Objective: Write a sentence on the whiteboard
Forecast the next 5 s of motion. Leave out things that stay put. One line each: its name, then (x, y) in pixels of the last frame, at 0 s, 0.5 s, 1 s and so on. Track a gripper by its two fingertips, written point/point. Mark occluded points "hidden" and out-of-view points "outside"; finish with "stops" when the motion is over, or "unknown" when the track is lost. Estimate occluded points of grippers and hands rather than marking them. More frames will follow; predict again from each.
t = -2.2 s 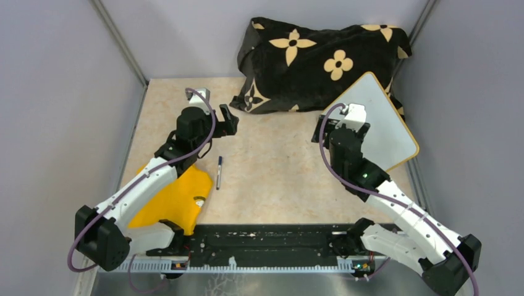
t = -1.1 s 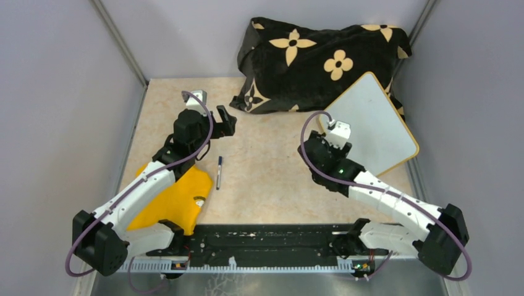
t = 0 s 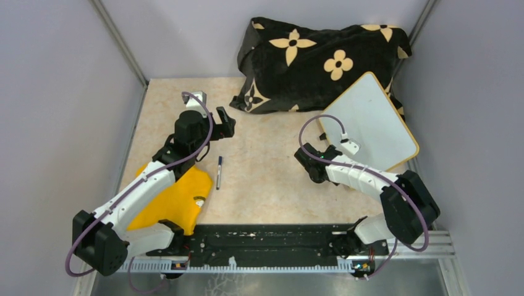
yellow-framed whiteboard: (365, 132) (365, 132) (365, 132) (365, 132) (364, 132) (355, 133) (332, 131) (302, 131) (279, 133) (278, 131) (279, 128)
robot's right gripper: (331, 164)/(342, 173) (333, 166)/(342, 174) (334, 169)/(341, 174) (337, 169)/(342, 174) (339, 171)/(342, 173) (333, 177)/(336, 179) (319, 177)/(323, 178) (303, 177)/(307, 176) (295, 175)/(298, 174) (299, 169)/(302, 168) (293, 168)/(305, 166)

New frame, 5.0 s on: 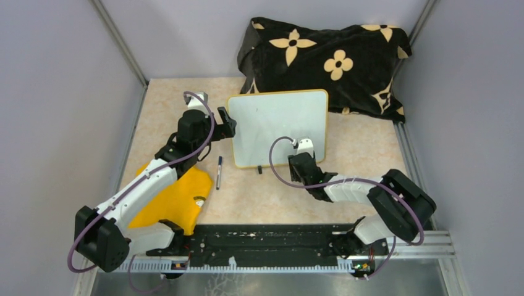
yellow-framed whiteboard: (279, 128) (278, 128) (279, 128) (281, 126) (287, 119) stops
robot's left gripper: (213, 125)/(234, 122) (214, 125)/(235, 122) (214, 125)/(235, 122) (214, 125)/(235, 122) (214, 125)/(235, 122) (214, 125)/(235, 122) (214, 125)/(235, 122) (213, 125)/(235, 122) (212, 134)/(234, 131) (214, 156)/(235, 155) (210, 163)/(229, 161)
robot's right gripper: (293, 168)/(304, 166) (295, 174)/(306, 172) (297, 169)/(305, 168) (301, 166)/(304, 166) (303, 160)/(305, 160) (303, 156)/(306, 156) (304, 157)/(311, 158) (300, 157)/(311, 157) (304, 161)/(316, 161) (300, 164)/(312, 163) (300, 165)/(311, 163)

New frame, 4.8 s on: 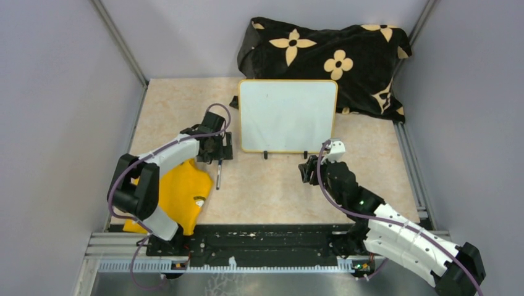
white marker pen: (219, 174) (219, 174) (219, 174) (219, 174) (219, 174) (217, 170) (223, 162) (238, 160) (245, 159) stops
blue marker cap: (220, 160) hidden hidden hidden hidden hidden (225, 145) (240, 142) (246, 140) stops
robot's left gripper: (209, 160)/(230, 159) (211, 165)/(228, 164) (212, 165)/(225, 165) (217, 165)/(225, 165) (221, 165)/(221, 165) (218, 164)/(218, 164) (223, 150)/(223, 150) (242, 146)/(242, 146) (247, 145)/(247, 145) stops
robot's right gripper: (300, 165)/(311, 163) (300, 165)/(312, 163) (300, 165)/(312, 163) (302, 166)/(313, 164) (302, 166)/(314, 164) (302, 165)/(314, 164) (298, 165)/(310, 163) (281, 164)/(290, 159) (261, 160)/(268, 155) (247, 158)/(253, 154) (241, 158)/(244, 156)

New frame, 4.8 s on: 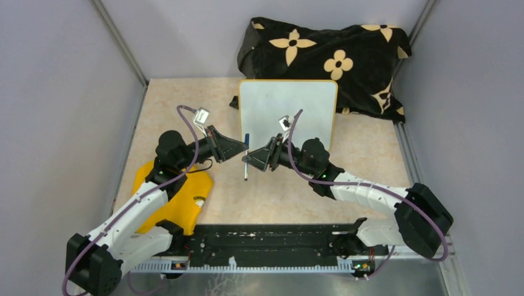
white marker pen: (246, 159) (250, 160) (254, 166) (258, 171) (259, 171) (264, 173) (271, 177) (289, 171) (299, 168) stops
blue marker cap: (247, 140) (250, 141) (252, 147) (255, 152) (255, 152) (254, 148) (248, 140) hidden hidden hidden (235, 169)
robot's left gripper: (248, 145)/(248, 145) (245, 144)/(250, 149) (252, 150)/(254, 158) (259, 154)/(260, 160) (260, 155)/(260, 155) (260, 153)/(260, 153) (254, 140)/(254, 140) (239, 144)/(239, 144) (232, 165)/(232, 165) (232, 169)/(234, 168) (232, 169)/(236, 168)
robot's right gripper: (242, 158)/(247, 155) (246, 160)/(246, 160) (253, 167)/(254, 166) (253, 171)/(253, 170) (253, 171)/(254, 170) (259, 170)/(260, 169) (265, 179)/(266, 178) (289, 165)/(290, 165) (298, 166)/(299, 166) stops

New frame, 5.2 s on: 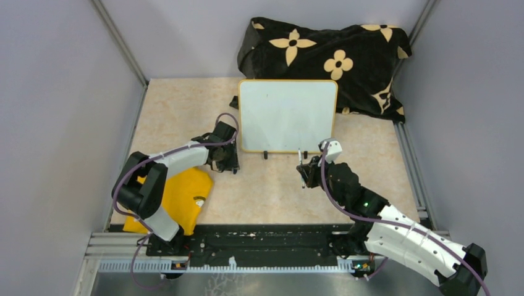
white marker pen: (301, 168) (296, 167) (278, 168) (269, 173) (268, 171) (268, 168) (268, 162) (267, 151) (266, 140) (266, 134) (266, 134)
robot's left gripper: (231, 169)/(238, 167) (234, 141)/(250, 141) (259, 146)/(261, 156) (264, 154)/(263, 165) (268, 161)/(267, 165) (267, 162)/(267, 162) (263, 144)/(263, 144) (256, 126)/(256, 126) (253, 121)/(253, 121) stops
robot's right gripper: (299, 166)/(300, 166) (295, 165)/(296, 164) (274, 168)/(274, 167) (264, 172)/(265, 171) (262, 171)/(262, 170) (262, 171)/(262, 170) (264, 169)/(270, 159) (267, 146)/(272, 139) (262, 135)/(265, 131) stops

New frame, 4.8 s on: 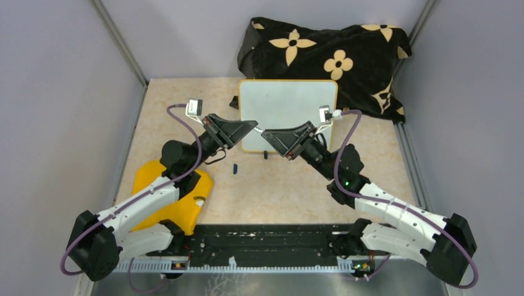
white marker pen: (266, 134) (267, 134) (267, 133) (267, 132) (268, 132) (273, 131) (308, 135) (314, 148) stops
robot's left gripper: (256, 121)/(256, 121) (256, 122)/(256, 122) (256, 120)/(256, 120) (256, 119)/(256, 119) (256, 119)/(256, 119) (253, 127)/(253, 125) (228, 123)/(248, 125) (239, 129)/(260, 134) (241, 126)/(262, 133) (251, 140)/(269, 146) (257, 153)/(268, 155)
robot's right gripper: (262, 132)/(264, 130) (263, 131)/(264, 130) (263, 130)/(264, 129) (264, 129)/(265, 128) (264, 128)/(265, 127) (273, 129)/(274, 129) (308, 134)/(311, 134) (313, 145)/(315, 145) (310, 149)/(313, 148) (310, 146)/(312, 146) (314, 146)/(317, 145)

